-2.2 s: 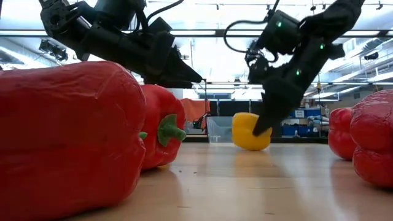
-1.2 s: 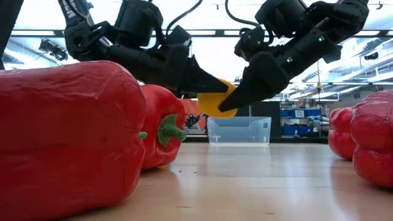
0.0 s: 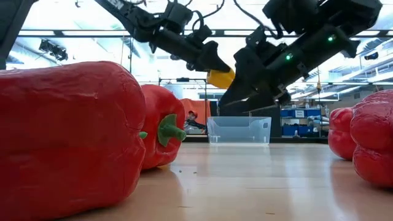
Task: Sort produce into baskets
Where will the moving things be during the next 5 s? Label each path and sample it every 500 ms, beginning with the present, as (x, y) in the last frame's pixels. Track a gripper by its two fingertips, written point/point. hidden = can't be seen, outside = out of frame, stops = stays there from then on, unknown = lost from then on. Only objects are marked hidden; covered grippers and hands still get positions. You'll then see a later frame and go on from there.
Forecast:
yellow bell pepper: (221, 77) (221, 102) (227, 130) stops
yellow bell pepper: (151, 142) (151, 142) (151, 142) (151, 142) (151, 142) (151, 142) (151, 142) hidden (203, 99) (216, 96) (229, 105)
robot's left gripper: (221, 71)/(230, 70) (223, 100)/(232, 101) (214, 102)/(226, 105) (205, 86)/(210, 87) (176, 77)/(177, 73) (160, 92)/(156, 81) (151, 129)/(145, 128) (164, 128)/(164, 129) (199, 97)/(208, 94) (210, 88)/(218, 85) (226, 106)/(236, 106)
robot's right gripper: (221, 103)/(239, 110) (222, 87)/(242, 95) (224, 88)/(243, 94) (228, 95)/(245, 98) (226, 98)/(240, 101) (218, 91)/(231, 100) (215, 90)/(229, 100) (220, 98)/(231, 105) (251, 135)/(262, 131) (252, 135)/(264, 131) (261, 142)/(274, 137)

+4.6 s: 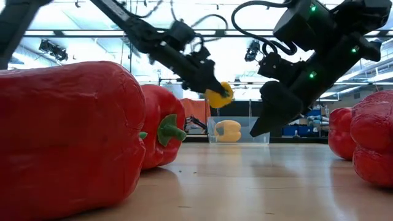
yellow bell pepper: (219, 95) (232, 108) (234, 110) (251, 129) stops
robot's left gripper: (215, 93)/(224, 91) (226, 106)/(237, 105) (228, 94)/(239, 92) (229, 83)/(237, 78) (238, 68)/(246, 61) (218, 63)/(226, 52) (180, 65)/(184, 54) (151, 75)/(153, 59) (132, 66)/(115, 40) (123, 75)/(104, 58) (121, 76)/(98, 54)
robot's right gripper: (252, 136)/(264, 131) (264, 144)/(276, 138) (264, 144)/(277, 139) (264, 144)/(277, 140) (268, 138)/(284, 133) (263, 145)/(275, 141) (222, 112)/(234, 121) (195, 72)/(205, 91) (136, 74)/(155, 91) (129, 70)/(148, 98) (113, 96)/(148, 123)

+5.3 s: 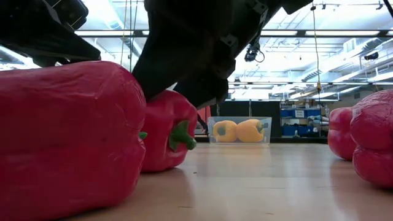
red bell pepper: (157, 131) (228, 79) (349, 44) hidden hidden hidden hidden hidden hidden hidden hidden
robot's left gripper: (121, 76)/(98, 54) (123, 75)/(102, 57) (123, 74)/(102, 57) (127, 65)/(104, 51) (129, 52)/(102, 29) (127, 98)/(103, 80) (130, 105)/(107, 87) (129, 105)/(103, 87) (129, 106)/(103, 88) (129, 104)/(105, 83) (129, 105)/(106, 82)
robot's right gripper: (128, 109)/(156, 126) (207, 62)/(213, 80) (351, 32)/(345, 44) outside outside outside (345, 80)/(359, 85) (359, 110)/(363, 113) (360, 134)/(362, 137) outside outside

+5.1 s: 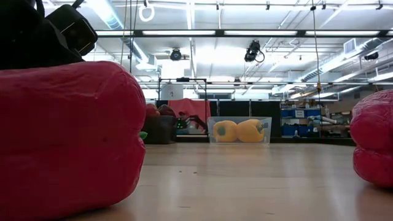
robot's left gripper: (129, 105)/(106, 82) (129, 105)/(106, 82) (134, 97)/(111, 72) (134, 97)/(111, 73) (134, 97)/(111, 71) (133, 98)/(112, 70) (133, 99)/(111, 72) (154, 68)/(138, 36) outside outside outside

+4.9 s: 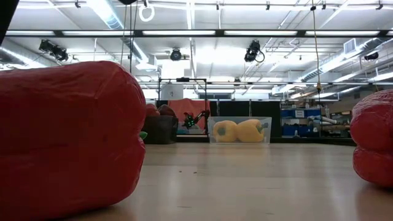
red bell pepper: hidden (358, 1) (381, 4) hidden hidden hidden hidden hidden hidden hidden hidden
robot's left gripper: outside outside outside outside outside outside outside (383, 52)/outside (331, 56)/(386, 56) (320, 86)/(364, 103) (323, 84)/(369, 101)

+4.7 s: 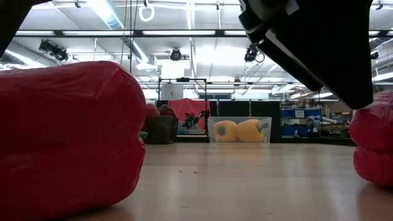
robot's left gripper: (321, 85)/(365, 103) (323, 84)/(369, 101) (321, 85)/(365, 103) (254, 44)/(258, 52) outside outside outside outside (139, 11)/outside (146, 34)/(135, 10) (144, 28)/outside

